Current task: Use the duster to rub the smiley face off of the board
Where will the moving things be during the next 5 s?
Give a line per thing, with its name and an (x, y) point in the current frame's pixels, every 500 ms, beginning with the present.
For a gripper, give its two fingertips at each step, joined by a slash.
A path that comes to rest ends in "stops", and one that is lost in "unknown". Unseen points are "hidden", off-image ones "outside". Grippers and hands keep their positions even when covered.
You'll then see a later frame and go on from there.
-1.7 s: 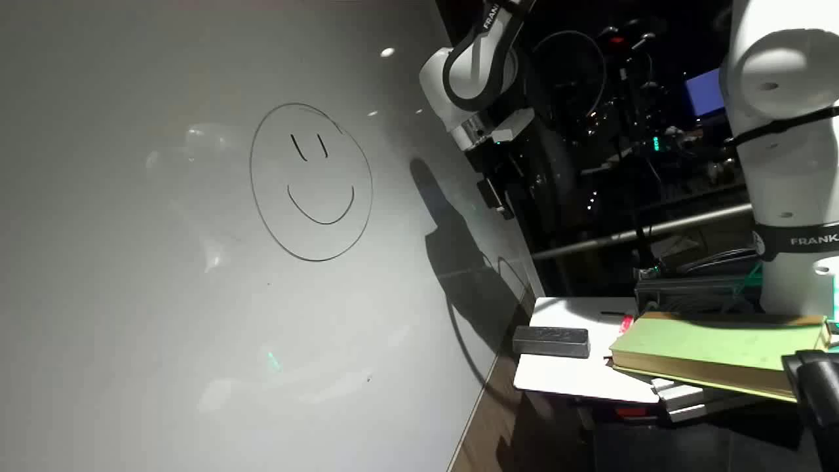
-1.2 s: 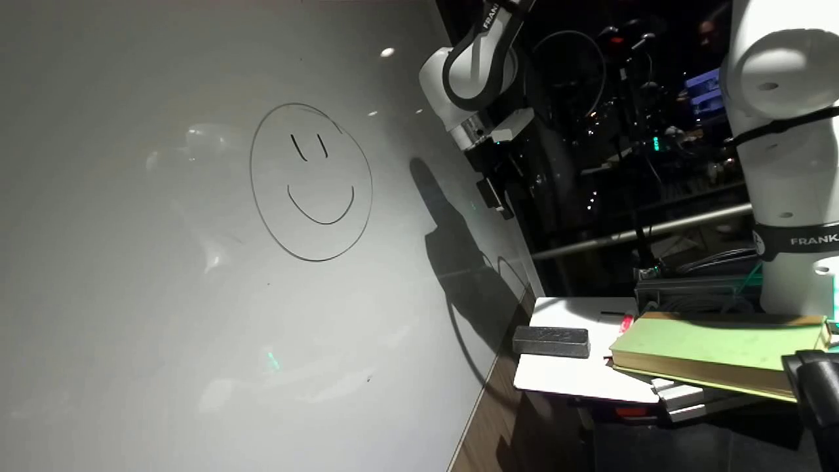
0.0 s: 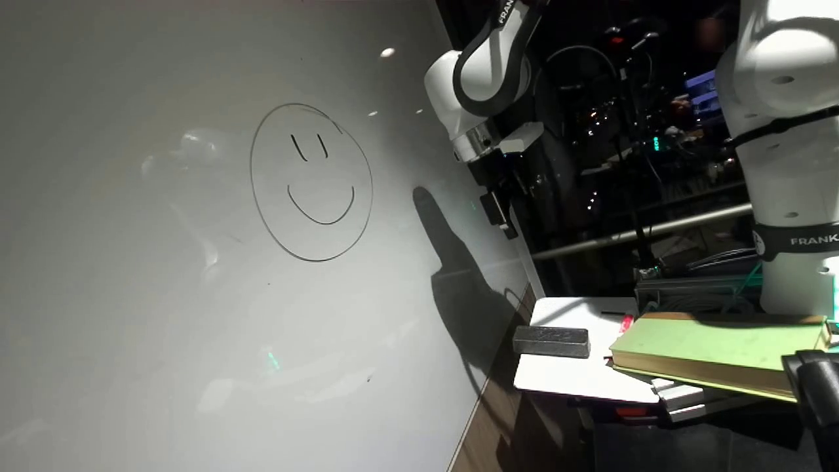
black duster: (551, 341) (551, 341) (551, 341) (551, 341) (551, 341) (551, 341) (552, 341) (533, 330) (474, 297) (419, 269) (393, 255)
gripper: (524, 218)/(513, 237) (528, 249)/(520, 270) (524, 290)/(518, 321) (545, 298)/(540, 332) (566, 320)/(563, 356) (560, 322)/(555, 356) (560, 331)/(557, 353) (556, 336)/(554, 357) (502, 314)/(495, 333) (430, 263)/(416, 277) (409, 255)/(394, 269)

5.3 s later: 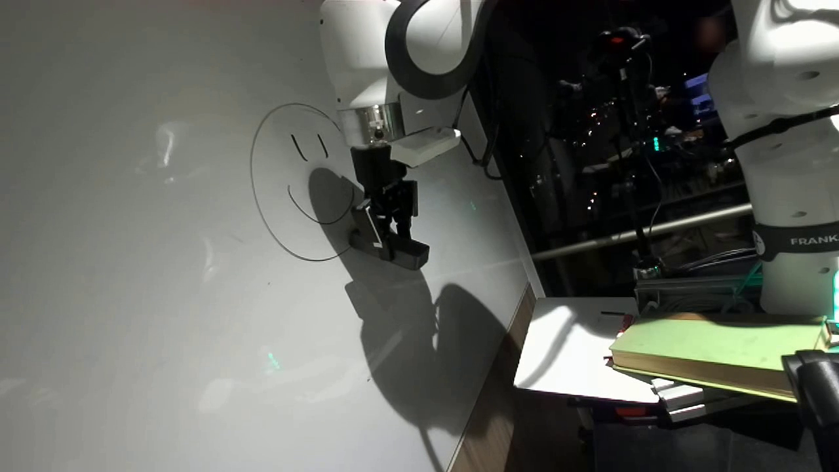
black duster: (388, 248) (350, 200) (341, 177) (333, 156) (330, 143) (357, 132) (371, 137) (364, 155) (358, 181) (355, 212) (360, 232)
gripper: (403, 245)/(387, 259) (363, 201)/(343, 211) (356, 183)/(336, 192) (343, 153)/(321, 159) (340, 146)/(317, 153) (371, 133)/(351, 139) (398, 139)/(381, 146) (381, 159)/(362, 165) (369, 177)/(349, 184) (365, 224)/(345, 234) (367, 233)/(350, 245)

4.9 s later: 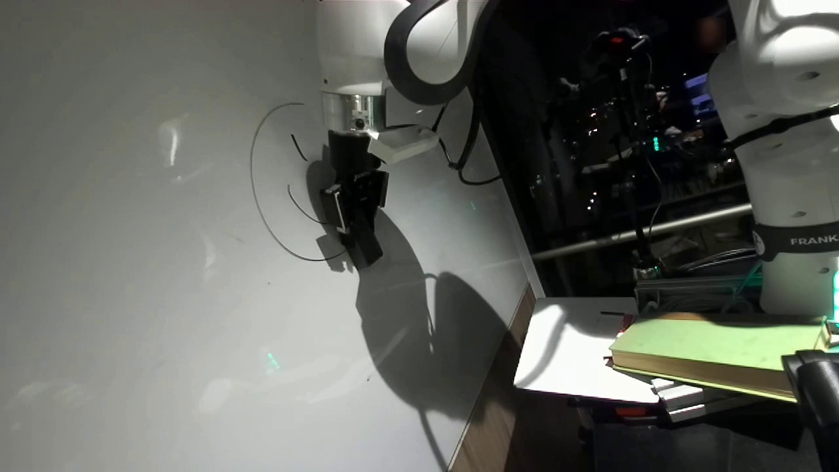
black duster: (359, 232) (365, 226) (379, 197) (384, 171) (369, 161) (332, 170) (302, 187) (284, 205) (276, 210) (304, 193) (330, 178)
gripper: (365, 233)/(348, 245) (374, 227)/(357, 239) (387, 196)/(372, 207) (400, 157)/(386, 167) (383, 167)/(366, 175) (344, 175)/(321, 183) (319, 190)/(291, 199) (290, 211)/(261, 225) (286, 214)/(259, 228) (319, 197)/(296, 209) (345, 183)/(325, 194)

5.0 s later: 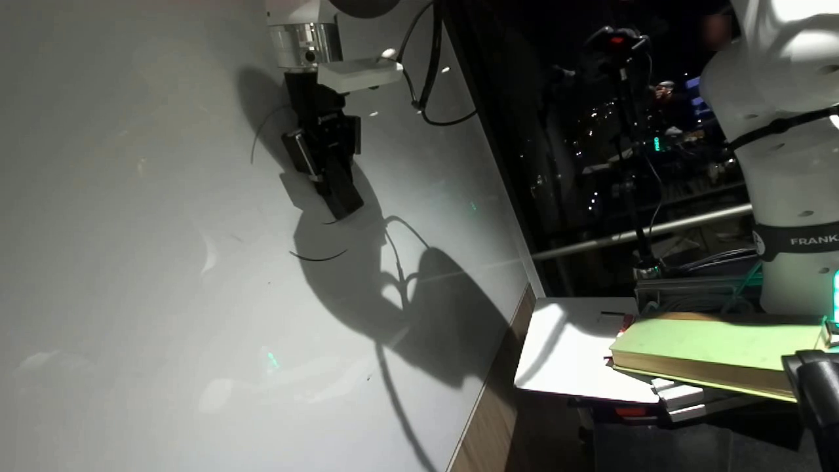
black duster: (330, 178) (332, 173) (327, 155) (324, 145) (324, 143) (314, 134) (249, 96) (264, 158) (262, 164) (260, 165) (281, 147)
gripper: (345, 183)/(325, 194) (345, 178)/(325, 189) (340, 156)/(320, 167) (338, 148)/(317, 158) (338, 148)/(317, 158) (332, 145)/(311, 153) (271, 106)/(230, 107) (283, 161)/(251, 176) (284, 169)/(258, 184) (278, 169)/(251, 184) (296, 153)/(272, 166)

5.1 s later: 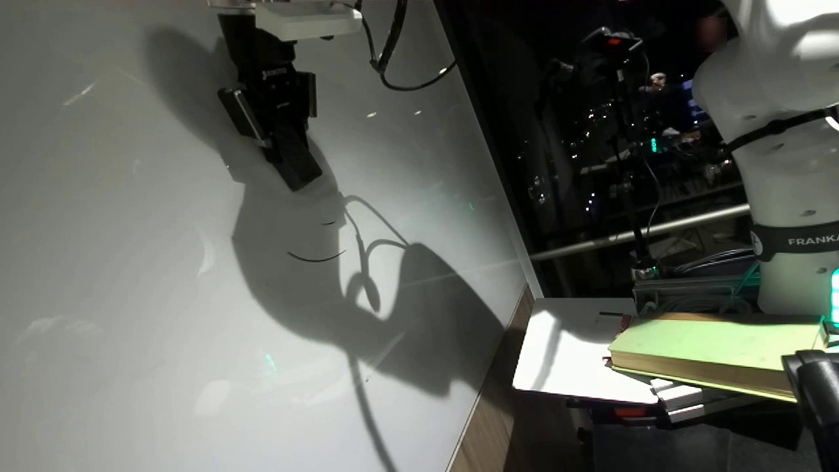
black duster: (285, 144) (322, 114) (357, 111) (370, 164) (368, 195) (357, 215) (326, 228) (297, 242) (289, 253) (312, 254) (359, 242)
gripper: (301, 149)/(277, 161) (339, 117)/(320, 126) (370, 116)/(354, 123) (380, 166)/(365, 175) (378, 194)/(363, 205) (370, 215)/(354, 226) (342, 228)/(323, 240) (308, 241)/(285, 257) (299, 249)/(276, 266) (319, 256)/(298, 274) (368, 241)/(352, 256)

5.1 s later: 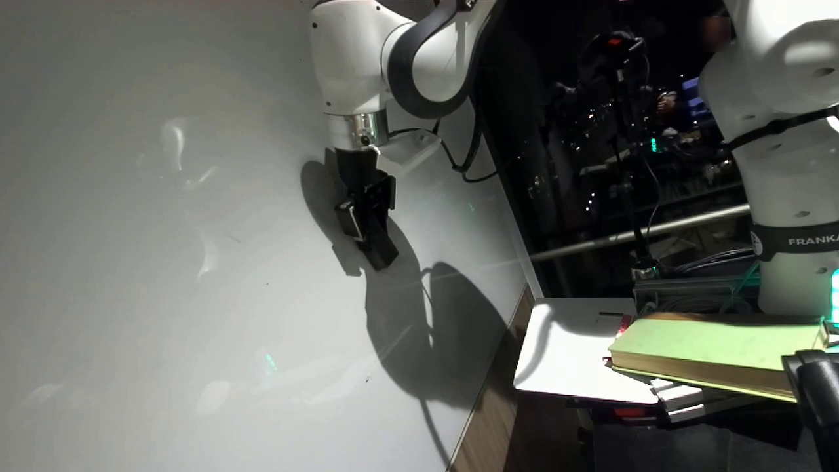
black duster: (371, 239) (434, 253) (500, 281) (567, 313) (577, 322) (574, 327) (567, 331) stops
gripper: (380, 234)/(366, 249) (432, 242)/(422, 255) (537, 280)/(534, 297) (569, 302)/(569, 322) (584, 314)/(584, 334) (576, 315)/(576, 335) (565, 308)/(563, 339) (554, 307)/(552, 339) (542, 303)/(542, 334) (547, 303)/(548, 332) (556, 319)/(557, 338)

